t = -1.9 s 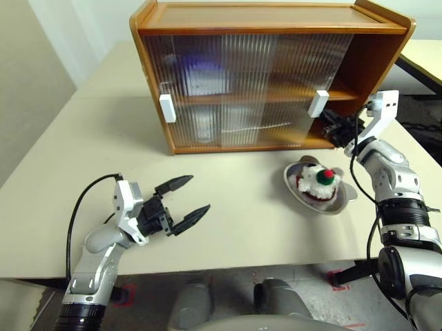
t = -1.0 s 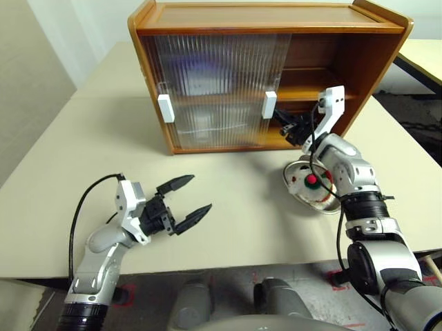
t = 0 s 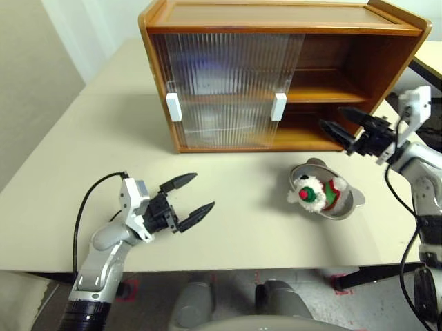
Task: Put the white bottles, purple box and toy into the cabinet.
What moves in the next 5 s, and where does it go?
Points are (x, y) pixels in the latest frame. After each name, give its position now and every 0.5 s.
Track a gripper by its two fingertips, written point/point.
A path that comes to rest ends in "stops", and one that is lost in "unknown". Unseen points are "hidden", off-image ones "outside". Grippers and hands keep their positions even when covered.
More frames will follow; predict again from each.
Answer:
white plush toy with green hat: (318, 193) (320, 193) (320, 194) (320, 194) (320, 190) (324, 187) (325, 166) (333, 116) (339, 81) (339, 72) (333, 67)
left gripper: (198, 174)/(215, 202) (197, 174)/(214, 202) (196, 167)/(214, 195) (196, 160)/(215, 188) (194, 159)/(213, 187) (194, 159)/(213, 187) (194, 161)/(212, 188) (196, 161)/(214, 189) (197, 161)/(215, 188) stops
right gripper: (319, 121)/(338, 108) (323, 195)/(344, 166) (315, 204)/(338, 176) (306, 211)/(330, 186) (302, 203)/(327, 180) (309, 187)/(325, 173) (319, 165)/(334, 157) (330, 112)/(345, 107) (336, 72)/(350, 70) (337, 62)/(349, 60) (326, 59)/(352, 51)

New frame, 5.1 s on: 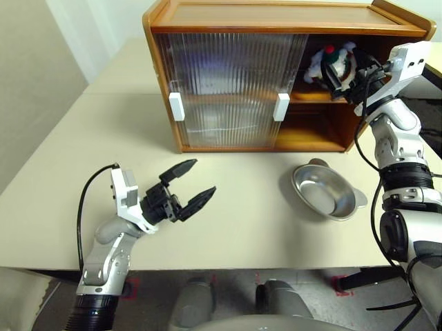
white plush toy with green hat: (331, 66) (327, 68) (316, 74) (318, 75) (320, 76) (323, 77) (323, 77) (324, 78) (318, 76) stops
steel bowl with handles: (325, 192) (325, 192) (325, 192) (326, 192) (328, 192) (329, 192) (327, 192) (321, 194) (316, 167) (314, 147) (310, 128)
left gripper: (198, 159)/(216, 186) (197, 159)/(215, 185) (196, 158)/(215, 185) (197, 159)/(215, 186) (197, 161)/(215, 188) (198, 162)/(215, 190) (195, 164)/(213, 192) (195, 163)/(213, 191) (195, 159)/(214, 186) (195, 154)/(216, 180) (195, 150)/(217, 175)
right gripper: (323, 59)/(354, 48) (315, 65)/(343, 52) (292, 83)/(315, 68) (315, 111)/(333, 100) (343, 146)/(354, 141) (371, 182)/(375, 182) (352, 188)/(356, 188) (350, 183)/(354, 183) (344, 161)/(349, 160) (339, 145)/(343, 142) (332, 130)/(337, 126)

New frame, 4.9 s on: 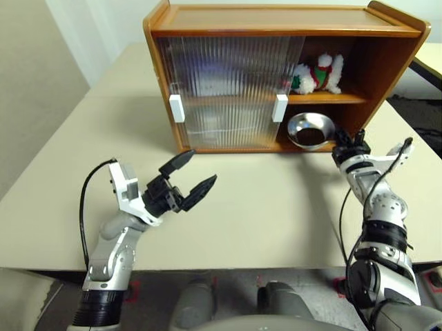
ribbed glass sliding door: (235, 92) (237, 92) (236, 92) (234, 92) (237, 92) (250, 92) (270, 93) (290, 93) (313, 94) (330, 95) (336, 95)
white plush toy with green hat: (316, 75) (318, 75) (318, 75) (315, 75) (319, 76) (325, 77) stops
steel bowl with handles: (311, 130) (303, 121) (301, 123) (302, 123) (305, 123) (311, 124) stops
left gripper: (195, 150)/(217, 175) (194, 150)/(216, 174) (194, 150)/(216, 174) (192, 152)/(215, 177) (192, 150)/(214, 175) (192, 150)/(214, 175) (193, 150)/(215, 175) (195, 150)/(217, 175) (196, 150)/(218, 175) (197, 150)/(219, 175) (183, 150)/(205, 171)
right gripper: (334, 132)/(339, 128) (323, 122)/(329, 119) (315, 123)/(329, 118) (313, 140)/(331, 147) (274, 116)/(282, 118) (269, 104)/(273, 104) (296, 101)/(300, 100) (323, 98)/(327, 97) (350, 97)/(354, 95) (368, 97)/(372, 95) (357, 118)/(366, 116)

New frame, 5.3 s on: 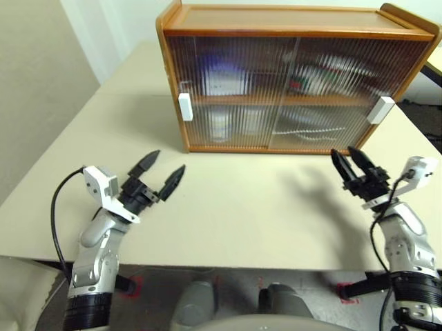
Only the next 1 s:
left gripper: (160, 150)/(185, 165) (114, 159)/(145, 161) (126, 152)/(156, 154)
right gripper: (331, 149)/(348, 146) (383, 161)/(402, 163) (389, 159)/(410, 161)

